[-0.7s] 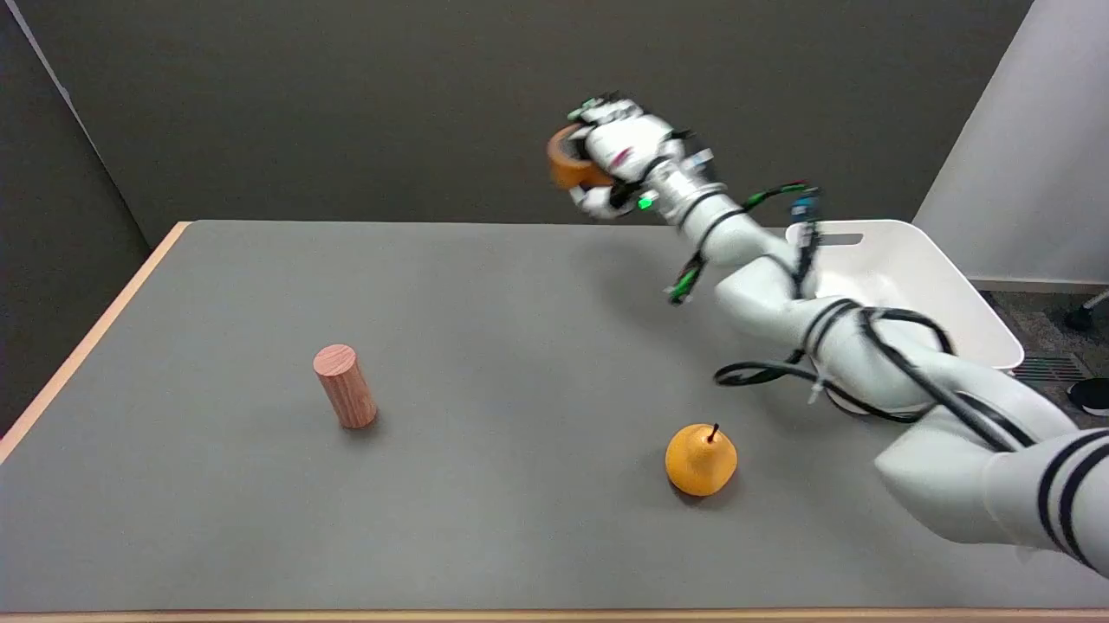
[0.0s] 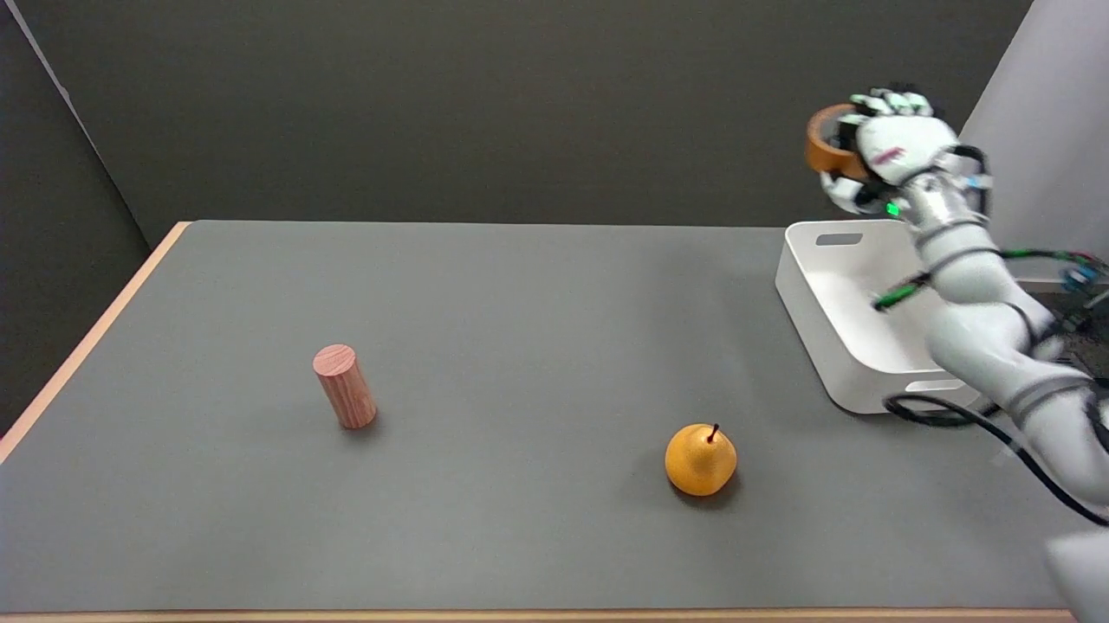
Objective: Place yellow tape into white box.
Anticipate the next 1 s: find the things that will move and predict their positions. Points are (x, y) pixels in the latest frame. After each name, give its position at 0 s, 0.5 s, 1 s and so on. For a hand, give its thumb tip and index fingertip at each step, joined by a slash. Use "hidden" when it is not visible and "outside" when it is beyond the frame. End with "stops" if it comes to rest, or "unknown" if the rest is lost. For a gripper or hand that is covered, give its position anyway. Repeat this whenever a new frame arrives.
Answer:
yellow tape roll: (839, 140) (890, 188) (896, 244)
white five-fingered robot hand: (827, 176)/(840, 128) (878, 224)/(894, 177) (889, 280)/(901, 235)

